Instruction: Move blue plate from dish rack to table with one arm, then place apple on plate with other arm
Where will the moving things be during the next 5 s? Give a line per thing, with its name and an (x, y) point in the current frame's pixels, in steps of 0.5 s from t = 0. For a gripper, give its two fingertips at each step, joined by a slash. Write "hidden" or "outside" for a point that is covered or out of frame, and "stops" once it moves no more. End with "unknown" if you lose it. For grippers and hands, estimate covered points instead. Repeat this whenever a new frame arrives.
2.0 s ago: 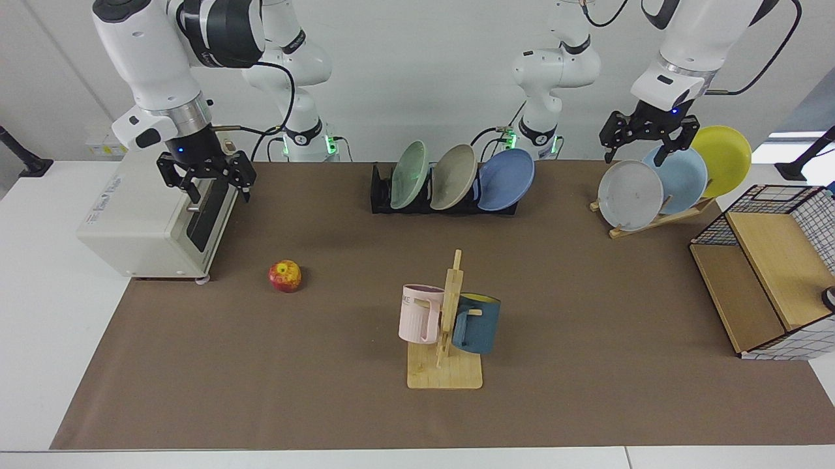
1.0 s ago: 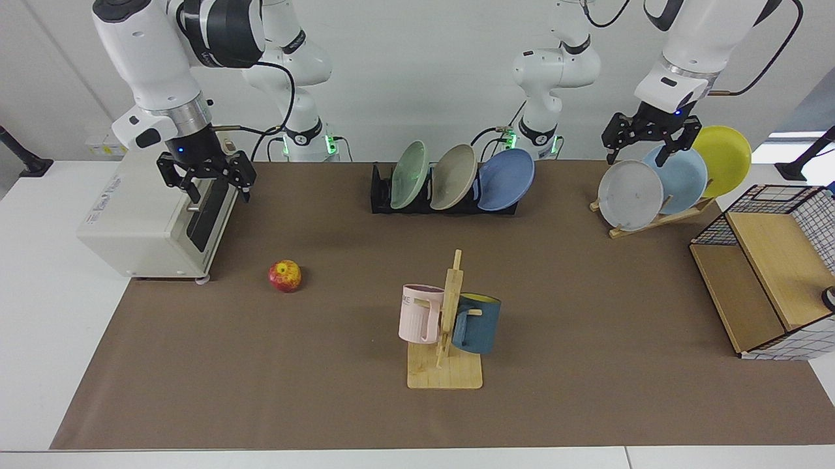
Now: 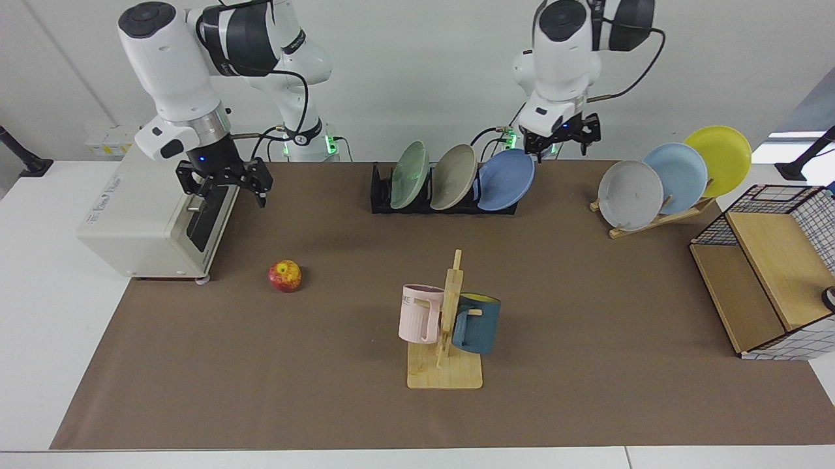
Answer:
blue plate: (505, 180) (505, 180) (505, 180) (505, 180) (502, 180) (501, 179) (512, 173) (516, 197) (478, 250) (441, 257) (431, 256)
red-yellow apple: (284, 275) (284, 275) (284, 275) (284, 275) (284, 275) (282, 274) (266, 247) (261, 229) (267, 223) (302, 223) (320, 225)
robot's left gripper: (546, 160)/(587, 153) (522, 163)/(558, 156) (510, 167)/(544, 163) (508, 168)/(538, 166) (518, 170)/(527, 169) (523, 162)/(527, 162) (544, 160)/(547, 159) (583, 197)/(587, 197) (513, 249)/(515, 248) (461, 245)/(464, 245) (464, 244)/(473, 243)
robot's right gripper: (216, 208)/(262, 206) (247, 260)/(287, 260) (262, 273)/(299, 275) (270, 285)/(305, 286) (276, 284)/(303, 286) (272, 281)/(300, 282) (256, 251)/(287, 252) (245, 231)/(278, 232) (253, 231)/(285, 232) (296, 233)/(327, 234) (310, 235)/(341, 236)

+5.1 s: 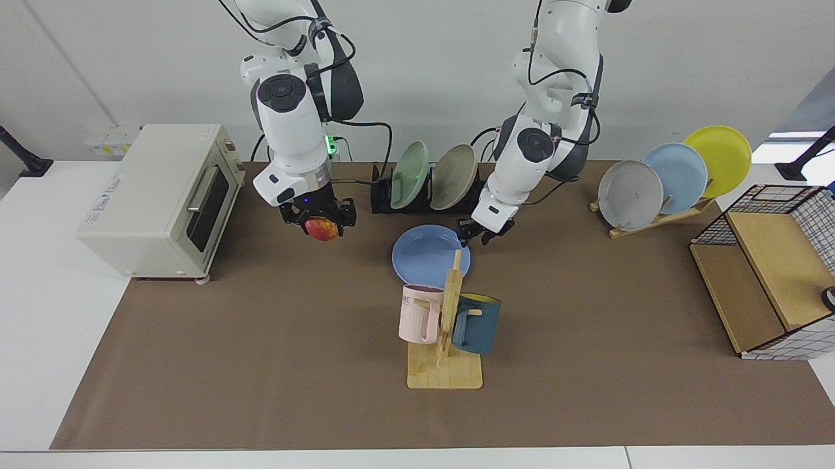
red-yellow apple: (322, 225) (344, 228) (394, 229) (423, 243) (427, 250) stops
robot's left gripper: (463, 246)/(482, 244) (502, 239)/(537, 233) (568, 201)/(607, 196) (602, 191)/(642, 186) (601, 185)/(641, 181) (593, 175)/(634, 172) stops
robot's right gripper: (311, 234)/(342, 236) (356, 237)/(386, 238) (404, 240)/(432, 243) (416, 252)/(442, 258) (413, 253)/(446, 260) (385, 243)/(423, 247) (285, 256)/(328, 257) (206, 250)/(251, 246) (209, 229)/(255, 224) (210, 220)/(257, 214) (210, 208)/(256, 205)

